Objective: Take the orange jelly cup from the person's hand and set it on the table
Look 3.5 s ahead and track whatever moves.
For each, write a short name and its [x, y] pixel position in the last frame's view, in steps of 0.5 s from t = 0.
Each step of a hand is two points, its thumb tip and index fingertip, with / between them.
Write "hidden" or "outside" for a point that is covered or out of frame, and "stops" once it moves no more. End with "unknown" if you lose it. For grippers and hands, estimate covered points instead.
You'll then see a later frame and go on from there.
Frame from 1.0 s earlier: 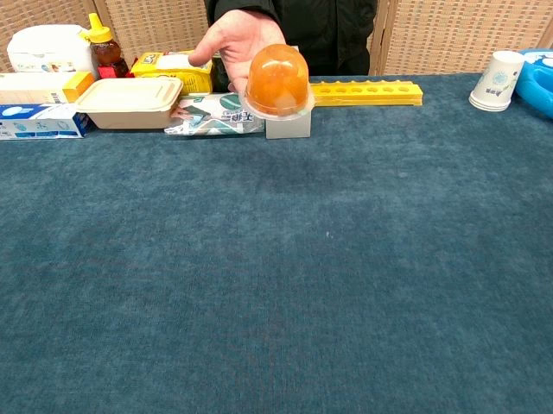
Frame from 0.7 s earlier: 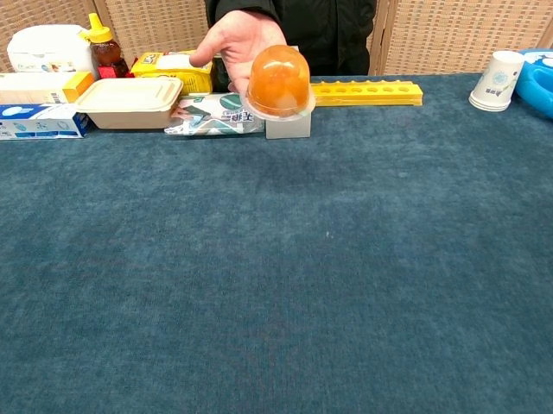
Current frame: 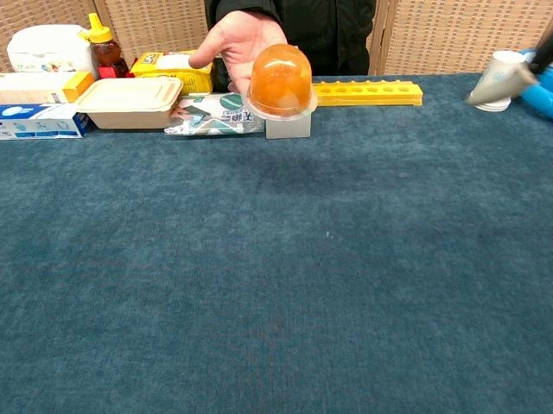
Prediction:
orange jelly cup: [280, 83] [286, 80] [289, 73] [292, 49] [358, 34] [397, 121] [394, 179] [390, 196]
human hand: [191, 63]/[265, 106] [195, 64]/[268, 104] [197, 60]/[268, 103] [196, 57]/[263, 83] [190, 62]/[261, 94] [179, 57]/[253, 91] stops
five-fingered robot hand: [467, 101]/[449, 0] [328, 112]/[272, 21] [296, 109]/[261, 47] [293, 81]/[267, 25] [359, 66]/[327, 6] [401, 149]/[370, 103] [416, 188]/[372, 126] [476, 108]/[456, 50]

